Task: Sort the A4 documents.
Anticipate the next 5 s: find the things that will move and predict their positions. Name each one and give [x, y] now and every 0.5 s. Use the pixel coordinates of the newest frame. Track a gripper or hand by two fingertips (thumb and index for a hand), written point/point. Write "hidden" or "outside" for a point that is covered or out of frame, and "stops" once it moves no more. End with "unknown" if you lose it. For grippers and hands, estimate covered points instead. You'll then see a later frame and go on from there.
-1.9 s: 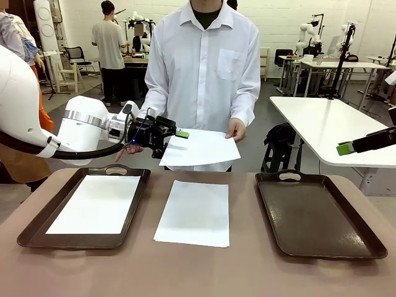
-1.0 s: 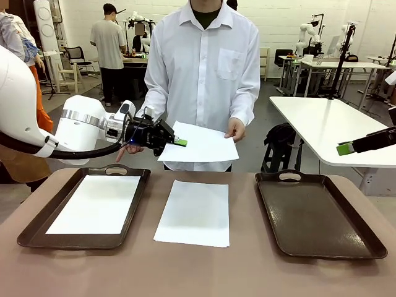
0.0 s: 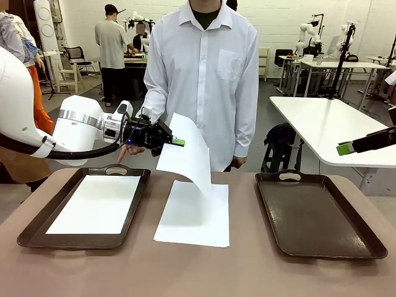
white A4 sheet: [188, 152] [187, 153] [187, 153] [187, 153] [178, 154] [146, 164] [124, 184] [116, 191] [108, 193] [101, 196] [100, 200]
robot's left gripper: [185, 145]/[185, 146] [185, 145]/[185, 145] [185, 145]/[185, 145] [185, 145]/[185, 145] [176, 146]/[176, 147] [143, 150]/[143, 151] [120, 170]/[120, 171] [110, 183]/[110, 183] [96, 185]/[96, 185] [91, 187]/[91, 187] [88, 194]/[88, 194]

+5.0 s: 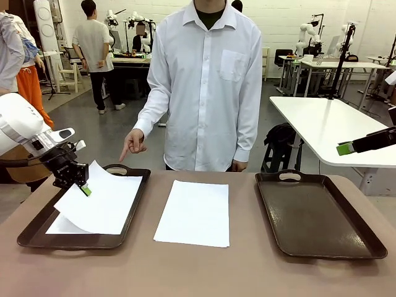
hand on the left: [136, 151]/[119, 161] [137, 152]/[121, 162] [149, 155]/[140, 162] [165, 163]/[160, 167] [164, 165]/[159, 169] stops
robot's left gripper: [88, 194]/[88, 194] [94, 194]/[86, 198] [94, 187]/[75, 194] [91, 183]/[69, 191] [91, 183]/[69, 192] [91, 183]/[69, 192] [91, 183]/[69, 192] [101, 154]/[79, 154] [87, 125]/[70, 123] [68, 145]/[60, 134] [69, 142]/[60, 132]

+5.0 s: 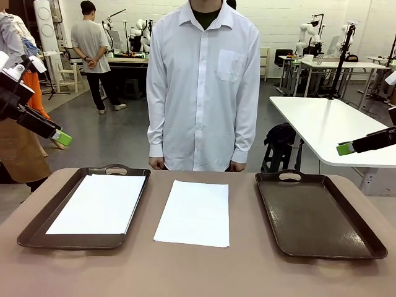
white A4 sheet: [196, 213] [196, 213] [196, 213] [196, 212] [192, 192] [190, 159] [189, 150] [194, 149] [200, 149] [204, 147] [207, 145]
hand on the left: [162, 167]/[158, 170] [166, 154]/[161, 158] [177, 181]/[168, 184] [179, 181]/[172, 181] [166, 162]/[163, 168] [163, 143]/[159, 146] [163, 139]/[158, 143] [146, 146]/[135, 154] [129, 153]/[112, 165] [125, 155]/[107, 168] [131, 155]/[113, 166]
hand on the right: [231, 170]/[236, 172] [225, 153]/[227, 157] [223, 175]/[232, 187] [221, 172]/[229, 184] [214, 160]/[218, 168] [205, 143]/[213, 147] [210, 138]/[218, 142] [214, 136]/[221, 140] [218, 134]/[225, 138] [222, 133]/[229, 137] [227, 132]/[235, 136]

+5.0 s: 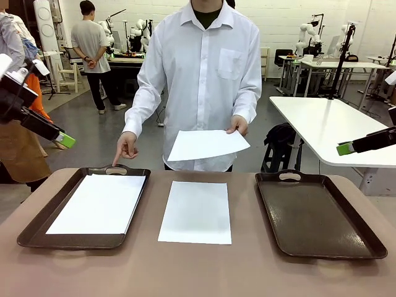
white A4 sheet: [207, 145] [206, 145] [205, 144] [202, 144] [200, 143] [199, 143] [199, 144] [198, 144] [198, 145] [199, 149] [197, 154]
robot's left gripper: [73, 144]/[65, 136] [108, 139]/[102, 141] [135, 133]/[130, 146] [159, 128]/[155, 146] [174, 129]/[171, 150] [179, 130]/[177, 154] [180, 130]/[179, 152] [182, 139]/[182, 150] [180, 146]/[180, 147] stops

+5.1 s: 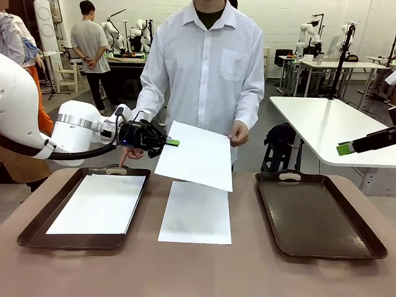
white A4 sheet: [197, 155] [182, 162] [184, 161] [185, 162] [177, 165] [146, 175] [122, 185] [115, 189] [111, 194] [105, 197] [103, 199]
hand on the right: [228, 137]/[231, 140] [227, 162]/[230, 166] [235, 166]/[238, 169] [232, 169]/[235, 171] stops
robot's left gripper: [179, 146]/[179, 146] [179, 146]/[179, 146] [179, 146]/[179, 146] [179, 146]/[179, 146] [171, 148]/[171, 148] [136, 157]/[136, 157] [119, 167]/[118, 167] [99, 172]/[99, 172] [98, 182]/[98, 182] [89, 184]/[89, 184] [87, 191]/[86, 191]

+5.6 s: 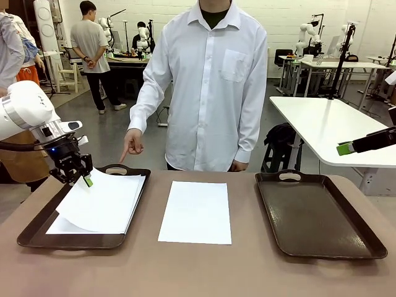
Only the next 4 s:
hand on the left: [137, 151]/[120, 163] [148, 155]/[135, 164] [158, 160]/[150, 165] [166, 163]/[162, 167] [166, 164]/[161, 167] stops
robot's left gripper: [93, 184]/[77, 190] [90, 178]/[70, 185] [91, 175]/[67, 183] [91, 175]/[67, 183] [91, 175]/[67, 183] [91, 175]/[67, 183] [95, 147]/[71, 151] [71, 121]/[53, 121] [76, 132]/[68, 133]

